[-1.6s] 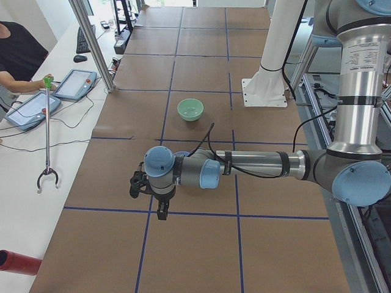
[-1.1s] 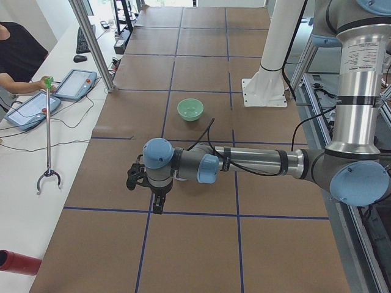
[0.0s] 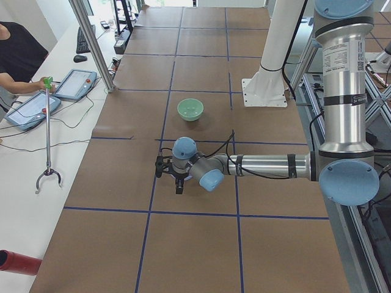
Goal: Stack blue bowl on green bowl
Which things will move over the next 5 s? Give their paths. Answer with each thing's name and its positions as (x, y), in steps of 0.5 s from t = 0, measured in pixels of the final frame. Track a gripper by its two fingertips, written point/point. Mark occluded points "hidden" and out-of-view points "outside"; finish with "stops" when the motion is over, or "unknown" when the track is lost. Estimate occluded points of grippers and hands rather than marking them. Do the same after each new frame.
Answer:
blue bowl: (183, 165) (183, 165) (184, 165) (184, 160) (186, 143) (189, 124) (194, 104) (195, 98) (192, 99) (190, 101) (190, 104)
robot gripper: (179, 194)/(180, 184) (181, 190)/(182, 183) (183, 187)/(184, 181) (185, 179)/(185, 175) (184, 161)/(184, 157) (189, 141)/(189, 137) (198, 119)/(197, 116) (199, 111)/(198, 108) (196, 109)/(195, 107) (194, 110)/(193, 107) (194, 112)/(193, 109)

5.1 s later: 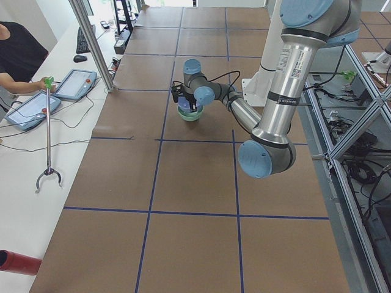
robot gripper: (194, 113)/(193, 110) (193, 115)/(193, 110) (192, 116)/(191, 110) (173, 111)/(175, 106) (160, 147)/(162, 141) (148, 182)/(150, 176) (153, 195)/(155, 189) (159, 209)/(161, 202) (165, 222)/(166, 215) stops

